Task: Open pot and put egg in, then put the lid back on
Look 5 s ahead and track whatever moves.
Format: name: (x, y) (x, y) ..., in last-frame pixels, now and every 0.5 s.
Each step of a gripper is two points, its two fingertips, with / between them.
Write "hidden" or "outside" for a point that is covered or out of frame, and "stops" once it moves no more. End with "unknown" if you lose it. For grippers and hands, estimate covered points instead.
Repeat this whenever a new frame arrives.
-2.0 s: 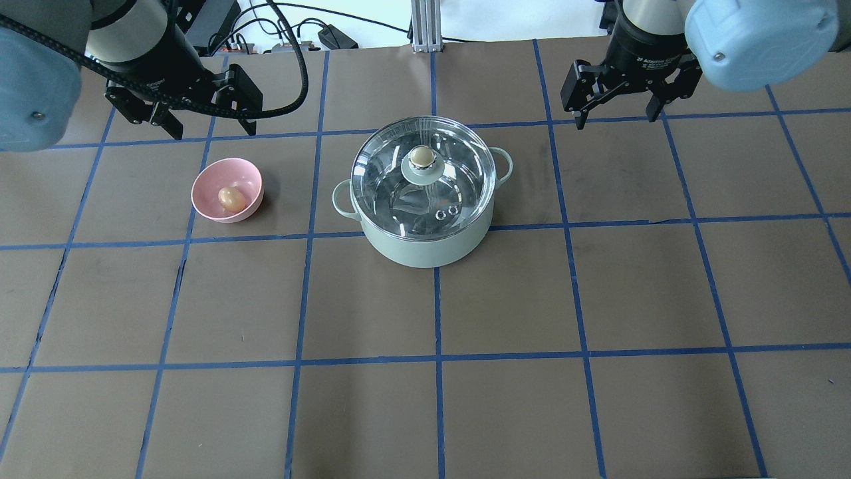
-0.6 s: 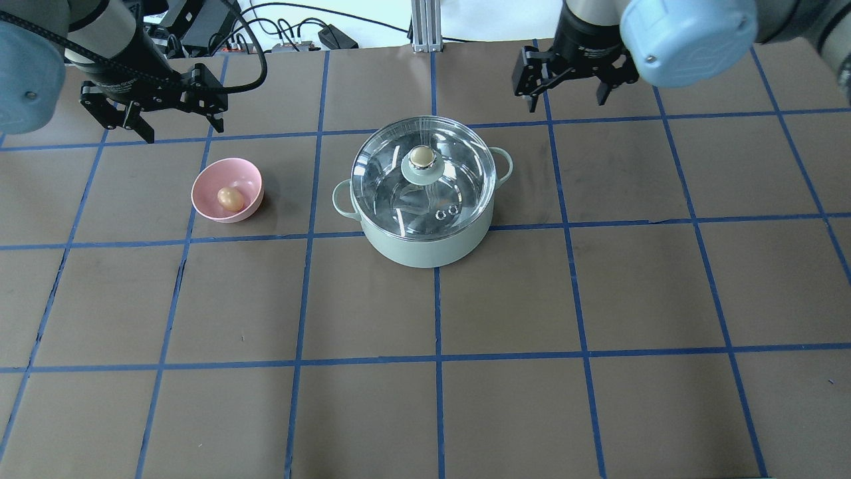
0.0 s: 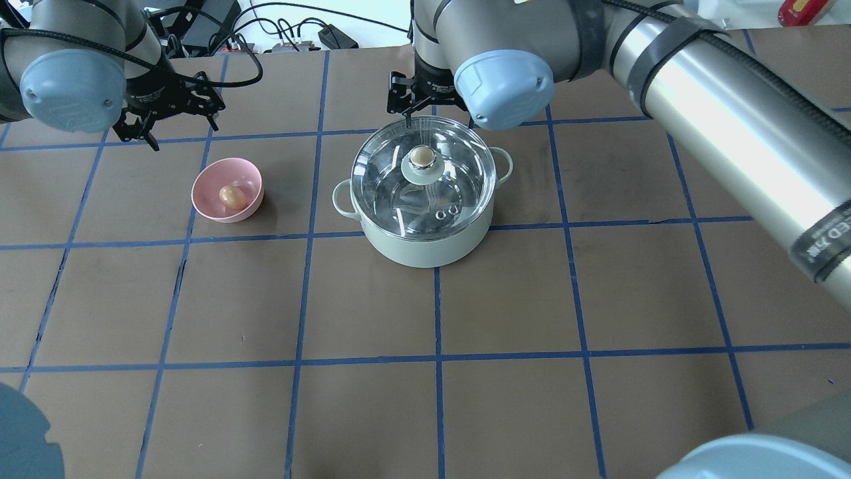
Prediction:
brown egg: (233, 197) (235, 194) (233, 196) (233, 196) (232, 196) (230, 197) (229, 198) (234, 194) (233, 193) (232, 183) (249, 173)
glass pot lid with knob: (423, 177) (423, 177) (424, 177) (425, 177) (430, 170) (472, 155) (547, 134) (598, 125) (616, 125) (622, 126) (626, 126)
robot's left gripper: (159, 146)/(213, 128) (181, 160)/(227, 138) (194, 181)/(236, 159) (201, 193)/(242, 171) (205, 199)/(246, 177) (210, 206)/(250, 184) (215, 206)/(251, 186) (224, 204)/(250, 189) (226, 202)/(246, 190) (210, 186)/(231, 174) (238, 178)/(263, 170)
robot's right gripper: (406, 125)/(462, 127) (393, 144)/(446, 146) (394, 155)/(446, 156) (400, 160)/(441, 160) (407, 157)/(435, 157) (446, 128)/(475, 124) (521, 115)/(550, 107) (571, 108)/(599, 99) (588, 109)/(616, 100) (599, 108)/(628, 100) (600, 108)/(627, 100)

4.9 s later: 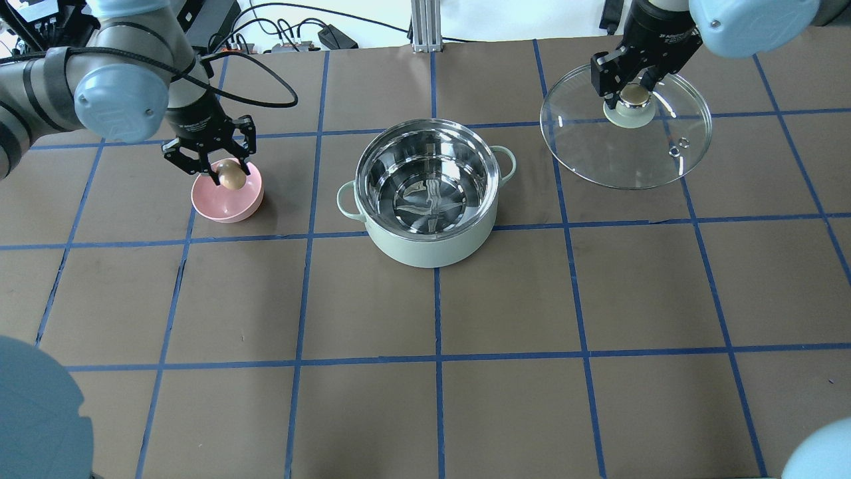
brown egg: (231, 176) (300, 164) (372, 166) (404, 173) (413, 179) (422, 185) (427, 190) (427, 198) (424, 201) (418, 206) (410, 213)
robot's left gripper: (222, 181)/(247, 172) (289, 168)/(316, 161) (359, 167)/(387, 163) (392, 174)/(417, 171) (407, 184)/(432, 180) (415, 186)/(440, 181) (416, 191)/(440, 186) (416, 199)/(439, 194) (412, 201)/(441, 195) (403, 196)/(449, 188) (398, 170)/(449, 159)

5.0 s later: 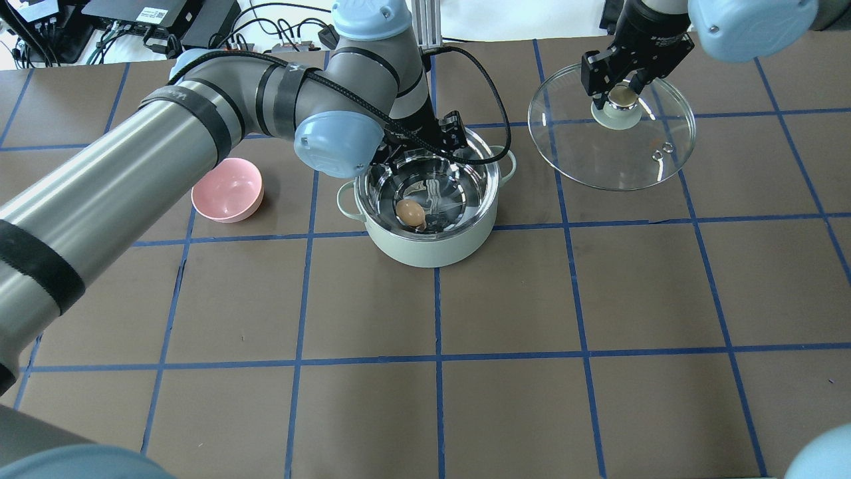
glass pot lid with knob: (612, 126) (588, 129) (513, 144) (458, 162) (427, 174) (424, 177) stops
robot's left gripper: (398, 170)/(449, 159) (368, 131)/(424, 118) (263, 98)/(330, 87) (196, 110)/(270, 105) (138, 115)/(209, 104) (175, 125)/(242, 118) (189, 125)/(256, 121) (192, 126)/(258, 122) stops
robot's right gripper: (588, 109)/(616, 102) (565, 110)/(594, 104) (491, 125)/(520, 120) (424, 147)/(452, 143) (406, 157)/(434, 153) (404, 160)/(431, 156) stops

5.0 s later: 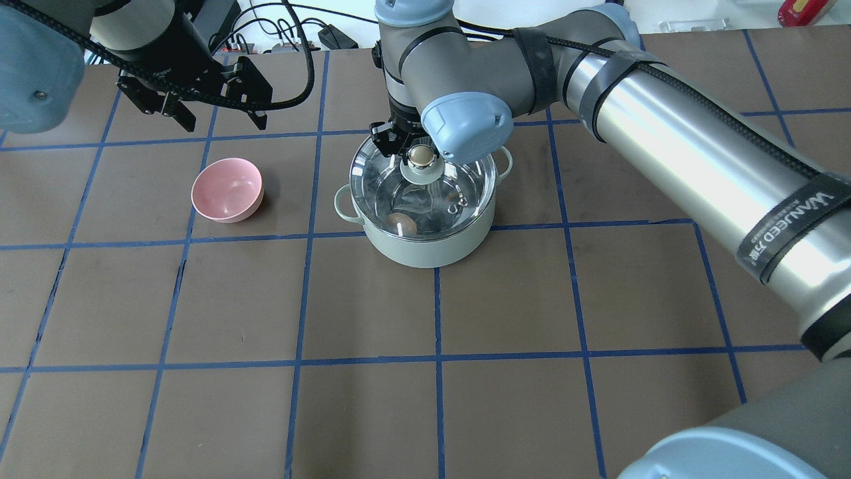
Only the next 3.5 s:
robot's right gripper: (400, 164)/(426, 158) (400, 166)/(427, 160) (400, 166)/(427, 160) (396, 165)/(435, 155) (420, 149)/(475, 138) (517, 115)/(578, 112) (584, 93)/(647, 96) (595, 88)/(659, 93)

